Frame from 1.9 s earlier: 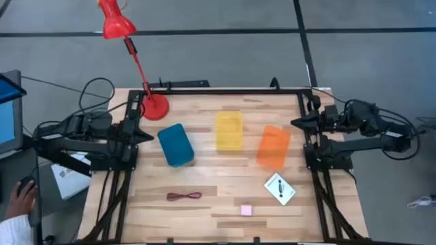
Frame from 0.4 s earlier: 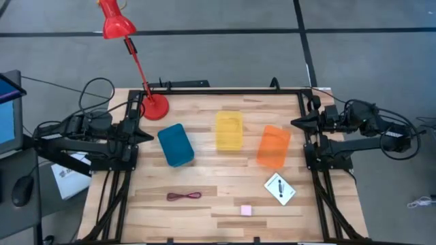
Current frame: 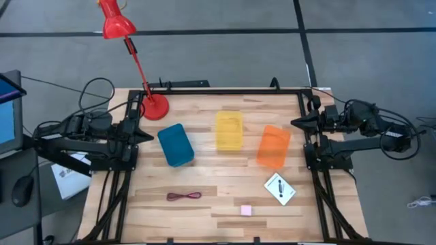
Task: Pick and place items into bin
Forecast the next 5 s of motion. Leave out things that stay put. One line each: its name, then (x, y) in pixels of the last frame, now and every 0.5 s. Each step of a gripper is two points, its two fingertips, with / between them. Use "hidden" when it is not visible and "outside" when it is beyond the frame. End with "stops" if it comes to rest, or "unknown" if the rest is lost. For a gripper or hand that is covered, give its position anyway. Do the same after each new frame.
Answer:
robot's left gripper: (155, 139)/(155, 139) (156, 137)/(156, 137) (162, 134)/(162, 134) (173, 143)/(173, 143) (172, 135)/(172, 135) (174, 139)/(174, 139) (189, 159)/(187, 165) (189, 185)/(187, 191) (187, 192)/(186, 197) stops
robot's right gripper: (290, 123)/(290, 122) (290, 123)/(290, 122) (290, 123)/(290, 122) (291, 121)/(291, 121) (279, 130)/(278, 129) (263, 152)/(261, 146) (261, 158)/(259, 151) (256, 161)/(254, 154) stops

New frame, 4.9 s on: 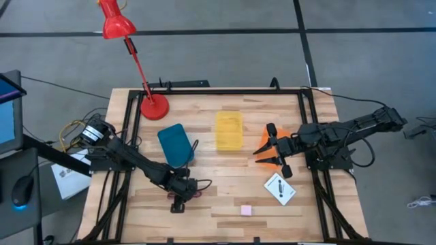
purple bundled cable: (184, 196) (183, 193) (182, 191) (182, 189) hidden (187, 172) (180, 145) (175, 142) (175, 147) stops
robot's left gripper: (189, 194)/(188, 199) (187, 191)/(186, 196) (185, 187)/(185, 192) (185, 188)/(185, 189) (194, 185)/(194, 185) (180, 149)/(180, 149) (171, 129)/(171, 129) (173, 143)/(173, 144) (177, 147)/(177, 147) stops

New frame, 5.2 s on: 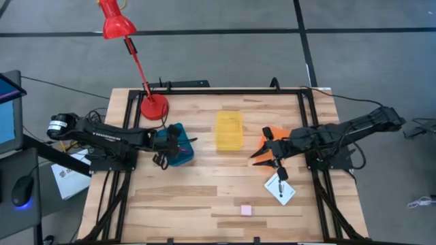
robot's left gripper: (177, 147)/(177, 147) (179, 147)/(178, 149) (183, 142)/(182, 146) (190, 140)/(190, 144) (197, 134)/(197, 138) (197, 132)/(197, 136) (197, 132)/(197, 136) stops
robot's right gripper: (252, 165)/(250, 158) (249, 166)/(247, 159) (249, 165)/(247, 159) (249, 165)/(247, 159) (251, 187)/(247, 177) (249, 213)/(245, 202) (247, 221)/(246, 208) (246, 221)/(244, 209) (247, 216)/(246, 203) stops

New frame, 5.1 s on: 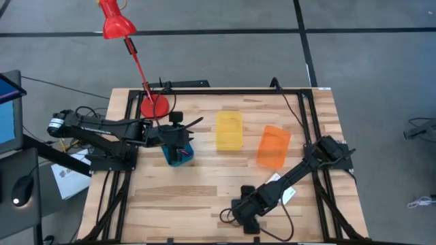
robot's right gripper: (244, 221)/(243, 208) (246, 219)/(245, 207) (262, 217)/(257, 205) (267, 213)/(263, 201) (264, 214)/(263, 202) (265, 212)/(265, 200) (266, 213)/(266, 201) (271, 211)/(271, 199) (271, 210)/(271, 200) (271, 210)/(271, 199) (258, 198)/(257, 188)

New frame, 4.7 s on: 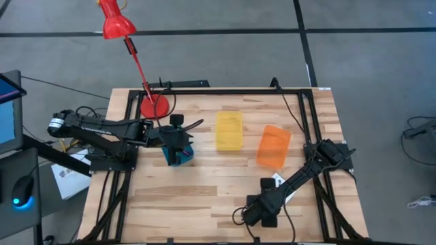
robot's left gripper: (193, 137)/(193, 142) (193, 137)/(193, 142) (193, 137)/(193, 142) (184, 133)/(184, 134) (179, 132)/(179, 132) stops
robot's right gripper: (269, 207)/(269, 198) (250, 187)/(249, 177) (240, 143)/(239, 134) (228, 132)/(227, 123) (229, 134)/(229, 126) (226, 137)/(227, 129) (230, 139)/(230, 130) (228, 138)/(229, 130) (227, 140)/(227, 130) (229, 140)/(229, 129) (227, 135)/(229, 123)

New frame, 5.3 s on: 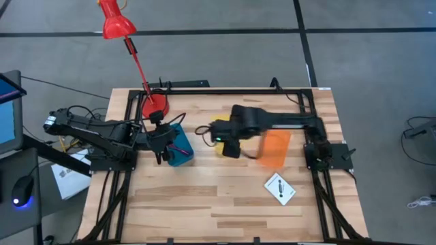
robot's left gripper: (179, 132)/(179, 132) (179, 132)/(180, 133) (176, 132)/(176, 133) (176, 132)/(176, 133) (176, 135)/(176, 135) (176, 135)/(176, 135) (176, 135)/(176, 135) (176, 135)/(176, 135) (182, 132)/(182, 132) (208, 149)/(208, 149) (242, 174)/(241, 180)
robot's right gripper: (230, 138)/(233, 125) (266, 138)/(272, 124) (275, 171)/(284, 161) (284, 186)/(293, 177) (277, 184)/(286, 176) (268, 199)/(272, 188) (273, 210)/(276, 198) (289, 211)/(293, 199) (289, 213)/(292, 200) (285, 203)/(290, 192) (282, 200)/(288, 190)

